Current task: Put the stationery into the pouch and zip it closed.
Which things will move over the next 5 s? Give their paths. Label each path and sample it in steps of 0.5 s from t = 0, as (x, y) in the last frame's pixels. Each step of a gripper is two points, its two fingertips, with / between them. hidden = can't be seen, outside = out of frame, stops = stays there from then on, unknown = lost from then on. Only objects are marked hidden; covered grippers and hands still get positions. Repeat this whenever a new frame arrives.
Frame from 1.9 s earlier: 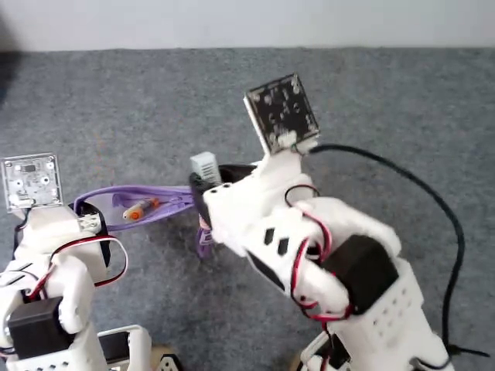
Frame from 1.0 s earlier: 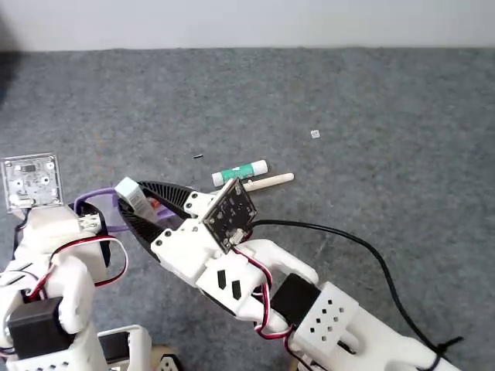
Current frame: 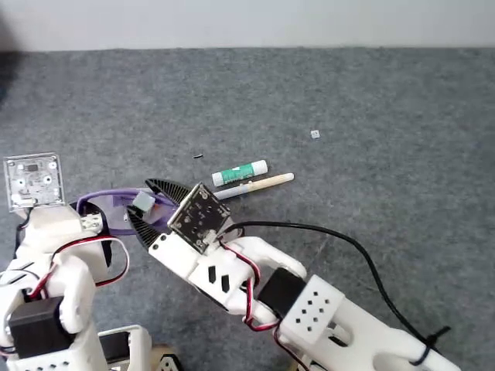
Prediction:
cream pen with translucent cap: (247, 188) hidden hidden (247, 188) (247, 188) (247, 188) (247, 188) (247, 188) (247, 188) (254, 190) (271, 195)
orange and black pen: (141, 213) (140, 212) (139, 209) (135, 202) stops
right gripper: (128, 207)/(146, 181) (171, 176)/(191, 158) (179, 171)/(196, 160) (132, 204)/(140, 200) (199, 140)/(203, 134) (221, 163)/(221, 151) (243, 186)/(239, 168) (255, 196)/(248, 176) (258, 197)/(252, 177) (262, 197)/(260, 180) (268, 198)/(270, 184)

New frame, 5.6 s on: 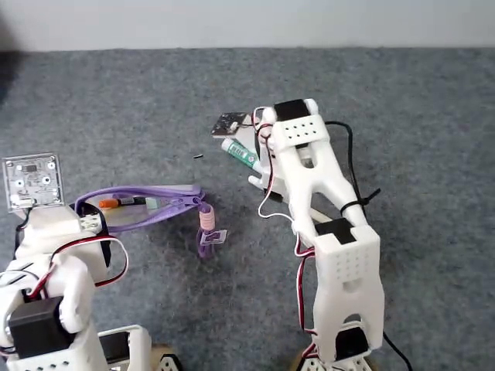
cream pen with translucent cap: (291, 201) (293, 202) (296, 204) (287, 198) (233, 176) (139, 147) (130, 161) (141, 185) (158, 204) (156, 207) (153, 207)
right gripper: (275, 199)/(282, 189) (274, 195)/(282, 186) (272, 191)/(281, 182) (263, 180)/(274, 171) (214, 155)/(229, 146) (121, 127)/(141, 115) (111, 147)/(129, 133) (122, 179)/(136, 163) (137, 198)/(157, 166) (171, 160)/(183, 144) (218, 144)/(231, 134)

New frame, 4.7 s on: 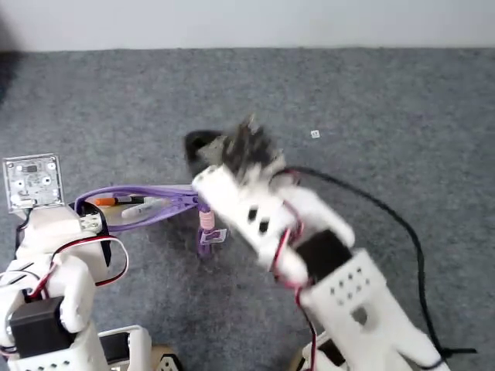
green and white glue stick: hidden (246, 157) (246, 157) hidden hidden hidden hidden (252, 166) (192, 158) (152, 169) (126, 178)
right gripper: (186, 140)/(193, 134) (239, 147)/(256, 134) (240, 160)/(255, 143) (240, 165)/(254, 148) (242, 164)/(253, 151) (245, 151)/(257, 140) (253, 141)/(268, 130) (239, 171)/(261, 158) (172, 158)/(200, 145) (130, 169)/(155, 150) (103, 177)/(126, 155)

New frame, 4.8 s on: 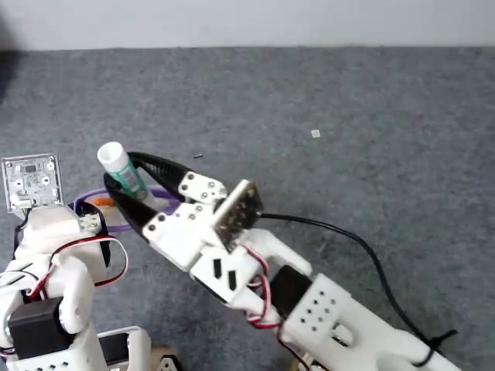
cream pen with translucent cap: (153, 207) (149, 207) (143, 207) (142, 207) (142, 207) (142, 207) (144, 207) stops
green and white glue stick: (128, 175) (138, 188) (159, 206) (159, 205) (159, 205) (159, 205) (162, 204) stops
left gripper: (74, 206)/(84, 205) (74, 206)/(84, 205) (74, 206)/(84, 205) (74, 206)/(84, 205) (74, 206)/(84, 205) (74, 206)/(84, 205) (79, 205)/(88, 204) (84, 204)/(92, 202) stops
right gripper: (105, 175)/(128, 153) (112, 186)/(131, 162) (125, 200)/(141, 173) (184, 193)/(189, 188) (228, 206)/(234, 201) (218, 234)/(227, 230) (204, 235)/(223, 225) (195, 232)/(223, 215) (203, 231)/(230, 214) (201, 228)/(225, 216) (199, 225)/(222, 215)

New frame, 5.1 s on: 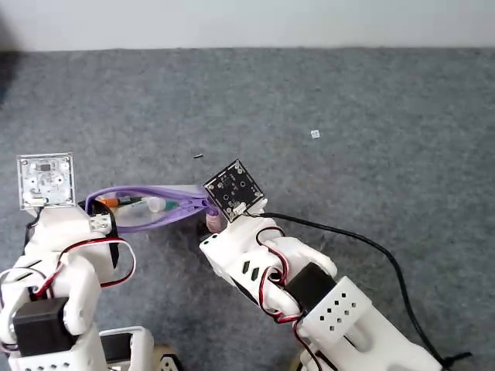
translucent pouch with purple zipper: (148, 207) (148, 207) (147, 204) (149, 186) (161, 172) (179, 167) (196, 162) (200, 172) (199, 184) (195, 187) (189, 182)
cream pen with translucent cap: (147, 206) (147, 206) (146, 206) (146, 192) (160, 183) (182, 183) (204, 184) (208, 194) (206, 202) (206, 204) hidden
green and white glue stick: (166, 204) (166, 204) (166, 201) (166, 182) (175, 170) (191, 169) (206, 169) (199, 178) (191, 184) (191, 182) hidden
orange and black pen: (133, 200) (133, 200) (133, 200) (135, 189) (148, 183) (170, 183) (192, 184) (200, 192) (203, 200) (204, 201) (208, 197)
left gripper: (84, 204)/(93, 202) (84, 204)/(93, 202) (87, 202)/(95, 200) (79, 200)/(121, 203) (69, 198)/(123, 201) (61, 195)/(101, 194) (53, 192)/(79, 187) (112, 188)/(132, 185) (137, 187)/(157, 188) (131, 190)/(152, 192) (182, 185)/(201, 189)
right gripper: (199, 224)/(222, 214) (199, 226)/(217, 216) (209, 206)/(224, 189) (214, 166)/(227, 144) (209, 134)/(223, 111) (204, 110)/(219, 86) (200, 86)/(215, 60) (204, 112)/(219, 90) (202, 145)/(218, 126) (188, 149)/(205, 130) (178, 129)/(194, 111)

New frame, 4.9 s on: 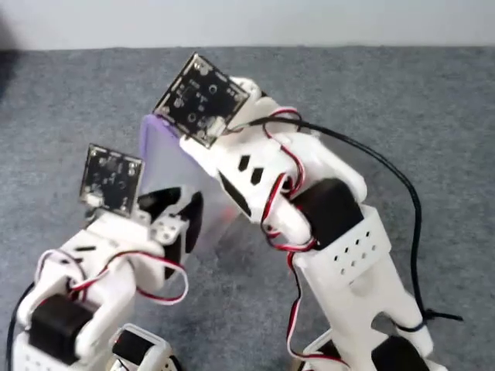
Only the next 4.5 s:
translucent pouch with purple zipper: (189, 182) (189, 182) (204, 188) (207, 199) (207, 203) (223, 216) (224, 182) (221, 148) (212, 154) (185, 167)
cream pen with translucent cap: hidden hidden hidden (217, 213) (219, 213) (230, 223) (229, 195) (226, 165) hidden hidden
orange and black pen: (208, 197) hidden hidden (217, 213) (217, 215) (222, 224) (221, 197) (219, 169) hidden (214, 184)
left gripper: (179, 189)/(199, 192) (193, 170)/(209, 174) (164, 180)/(184, 185) (125, 180)/(169, 201) (128, 166)/(169, 193) (168, 163)/(186, 178) (196, 175)/(212, 188) (215, 182)/(232, 194) (217, 177)/(232, 184) (221, 187)/(237, 191)
right gripper: (175, 127)/(191, 108) (189, 139)/(204, 120) (197, 155)/(216, 133) (199, 166)/(215, 146) (199, 170)/(214, 151) (201, 170)/(216, 150) (206, 133)/(222, 113) (211, 96)/(227, 77) (199, 100)/(214, 80) (183, 113)/(197, 92)

